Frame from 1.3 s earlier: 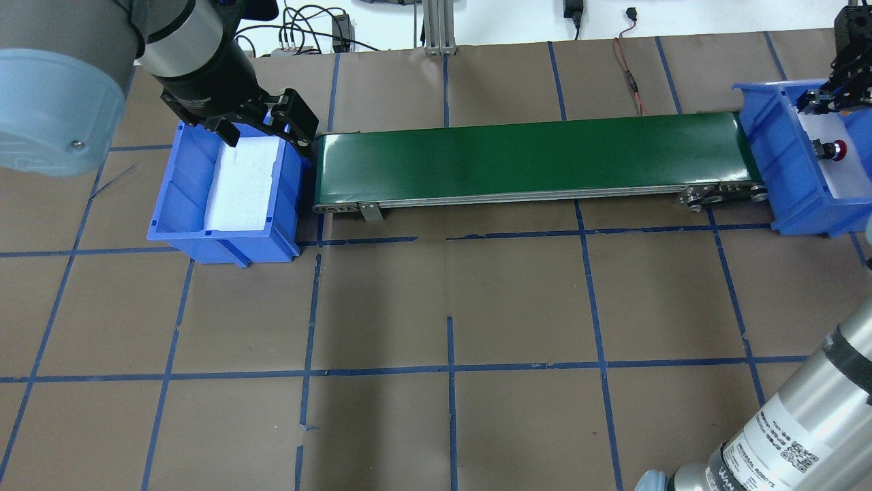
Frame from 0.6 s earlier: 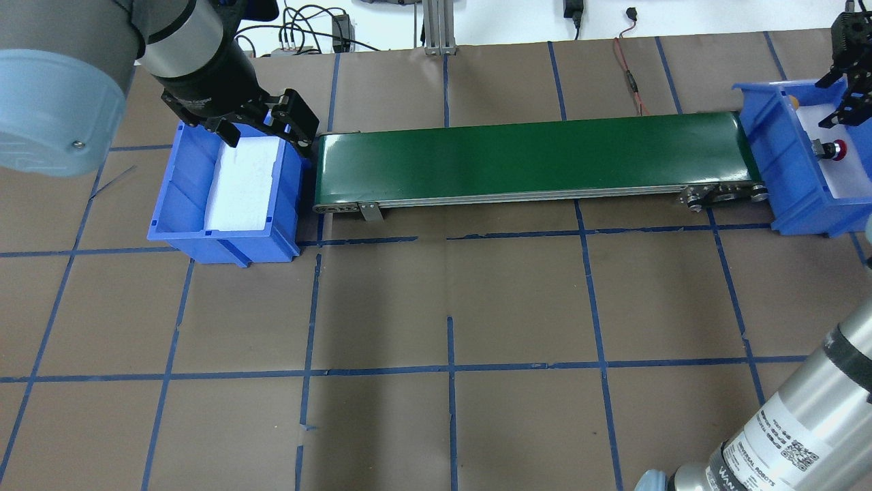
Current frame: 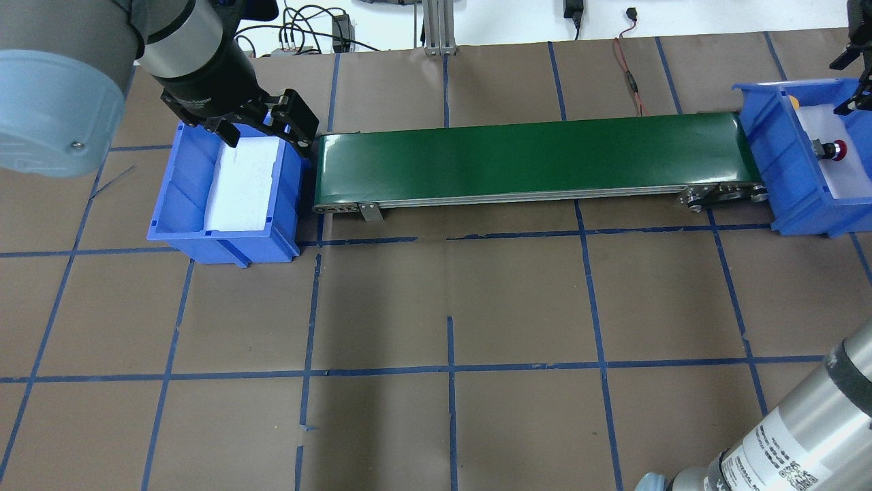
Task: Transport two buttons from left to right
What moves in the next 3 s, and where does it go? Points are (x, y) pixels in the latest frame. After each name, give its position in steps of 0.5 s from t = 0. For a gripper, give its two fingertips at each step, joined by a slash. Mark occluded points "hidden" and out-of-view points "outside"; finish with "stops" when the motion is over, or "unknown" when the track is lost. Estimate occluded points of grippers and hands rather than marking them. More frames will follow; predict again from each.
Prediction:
robot's right gripper: (843, 100)/(840, 57) (760, 87)/(763, 43) (630, 137)/(649, 87) (592, 148)/(640, 105) (600, 151)/(672, 135) (626, 154)/(704, 150) (635, 155)/(714, 152)

